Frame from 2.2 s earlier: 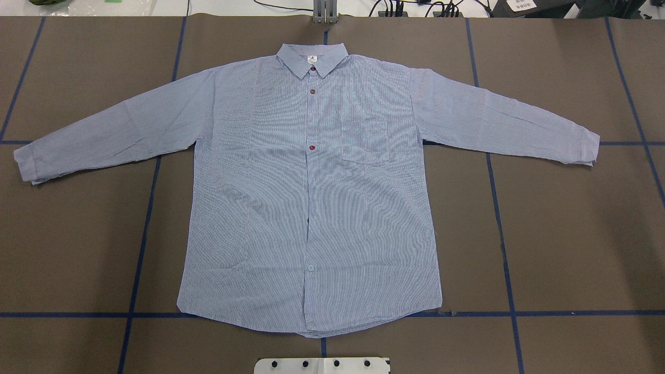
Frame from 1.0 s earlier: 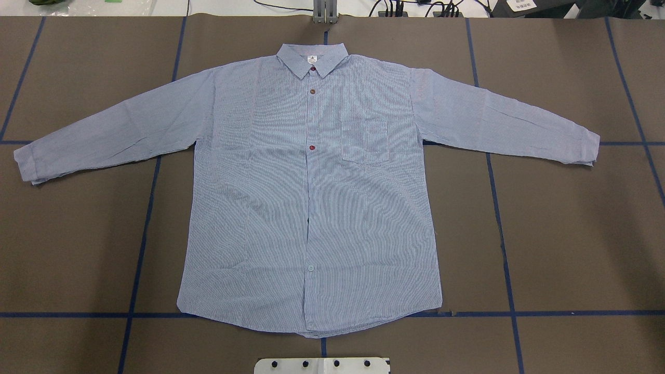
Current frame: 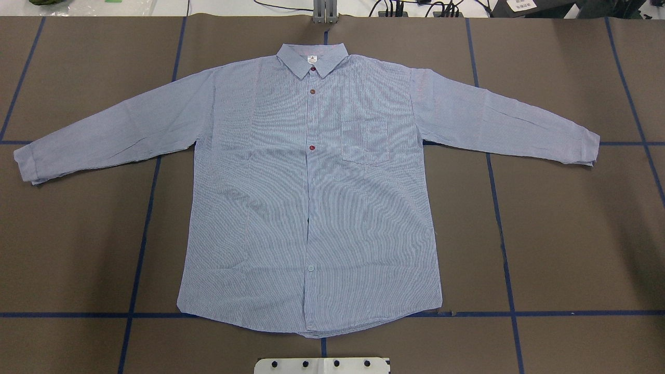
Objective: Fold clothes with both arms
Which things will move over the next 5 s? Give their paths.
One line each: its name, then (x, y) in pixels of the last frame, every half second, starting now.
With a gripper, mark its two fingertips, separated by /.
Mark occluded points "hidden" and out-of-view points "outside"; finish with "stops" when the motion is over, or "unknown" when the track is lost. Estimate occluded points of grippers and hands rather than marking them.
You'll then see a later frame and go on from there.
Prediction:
light blue striped shirt: (308, 181) (308, 181) (308, 181) (308, 181) (308, 181) (308, 181) (308, 181) (305, 181) (298, 183) (289, 186) (286, 188)
robot's right gripper: outside (612, 148)/(647, 141) (592, 154)/(623, 155) (582, 155)/(606, 157) (581, 156)/(602, 158) (580, 159)/(598, 160) (584, 156)/(584, 156) (564, 138)/(564, 138) (453, 99)/(453, 99) (330, 73)/(330, 73) (259, 82)/(259, 82)

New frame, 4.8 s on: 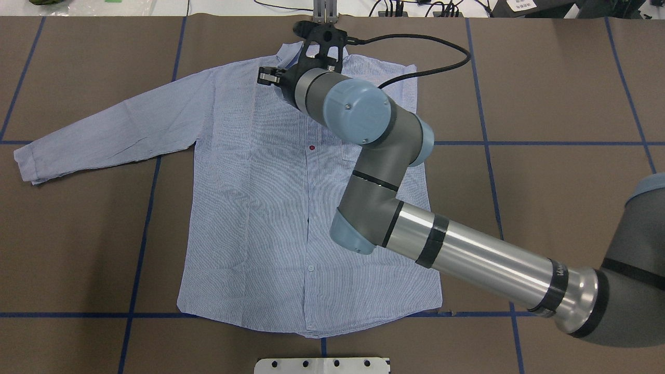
robot's left gripper: outside outside outside outside outside outside outside outside/(22, 151) outside/(25, 162) (23, 168)/(45, 169) (24, 173)/(47, 174)
robot's right gripper: (276, 74)/(276, 74) (250, 104)/(250, 104) (227, 105)/(254, 109) (277, 83)/(318, 87) (382, 51)/(426, 49) (525, 61)/(571, 49) (605, 78)/(646, 65) (614, 79)/(655, 65) (615, 79)/(656, 66) (617, 82)/(658, 69) (618, 85)/(659, 72)

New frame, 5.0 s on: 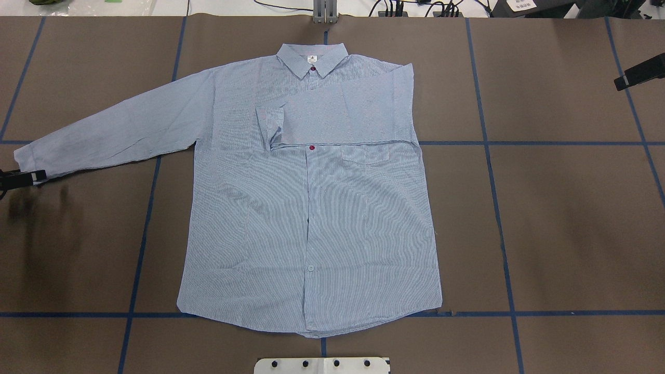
light blue striped shirt: (286, 188) (286, 188) (286, 188) (286, 188) (288, 188) (297, 190) (305, 194) (310, 196) stops
robot's left gripper: (25, 173)/(47, 174) (22, 175)/(44, 176) (32, 173)/(38, 174) (41, 170)/(41, 170) (75, 153)/(75, 153) (160, 107)/(160, 107) (272, 87)/(272, 87) (321, 87)/(321, 87) (340, 103)/(341, 103) (362, 143)/(373, 143) (339, 156)/(381, 159)

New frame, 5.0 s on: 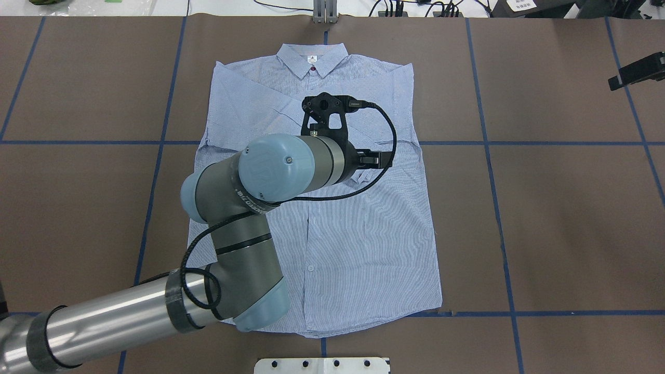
robot's left gripper: (342, 155)/(384, 156) (292, 174)/(335, 185) (243, 190)/(284, 205) (191, 228)/(232, 236) (175, 269)/(216, 271) (171, 276)/(209, 277) (183, 289)/(204, 286) (177, 294)/(199, 292) (176, 300)/(198, 297) (182, 302)/(194, 301) (186, 303)/(189, 303)
robot's right gripper: (611, 85)/(653, 76) (554, 108)/(594, 106) (496, 186)/(539, 186) (449, 245)/(493, 246) (442, 255)/(486, 256) stops

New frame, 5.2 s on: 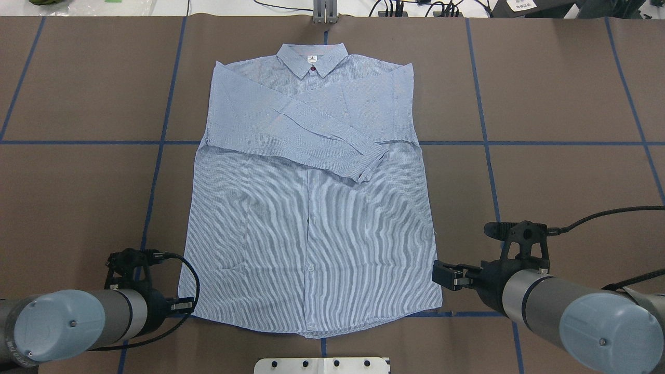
robot's left gripper: (183, 304)/(184, 304) (183, 304)/(183, 304) (185, 304)/(185, 304) (185, 304)/(186, 304) (186, 304)/(187, 304) (186, 304)/(187, 304) (186, 305)/(186, 304) (186, 305)/(187, 304) (189, 309)/(190, 309) (152, 304)/(153, 304) (173, 217)/(174, 217)
robot's right gripper: (437, 266)/(479, 266) (429, 282)/(466, 284) (423, 283)/(449, 284) (426, 286)/(447, 286) (432, 290)/(450, 291) (431, 295)/(447, 296) (435, 298)/(442, 298) (436, 298)/(436, 298) (445, 295)/(445, 295) (480, 279)/(480, 279) (463, 223)/(463, 223)

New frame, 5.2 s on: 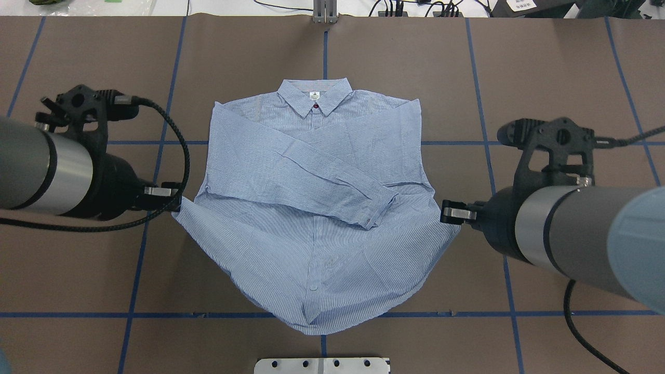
light blue striped shirt: (317, 197) (315, 163) (316, 160) (316, 158) (316, 157) (316, 156) (316, 154) (317, 149) stops
robot's left gripper: (175, 176)/(176, 176) (186, 121)/(187, 121) (208, 103)/(209, 103) (213, 101)/(214, 101) (213, 103)/(214, 103) (223, 89)/(224, 89) (220, 85)/(221, 85) (218, 86)/(219, 86) (207, 84)/(222, 88) (177, 104)/(211, 114) (187, 159)/(219, 168)
robot's right gripper: (448, 183)/(448, 183) (433, 121)/(433, 121) (425, 89)/(425, 89) (420, 91)/(420, 91) (424, 93)/(424, 93) (416, 88)/(416, 88) (415, 87)/(415, 87) (427, 70)/(427, 70) (423, 73)/(425, 73) (406, 76)/(433, 77) (402, 76)/(440, 77)

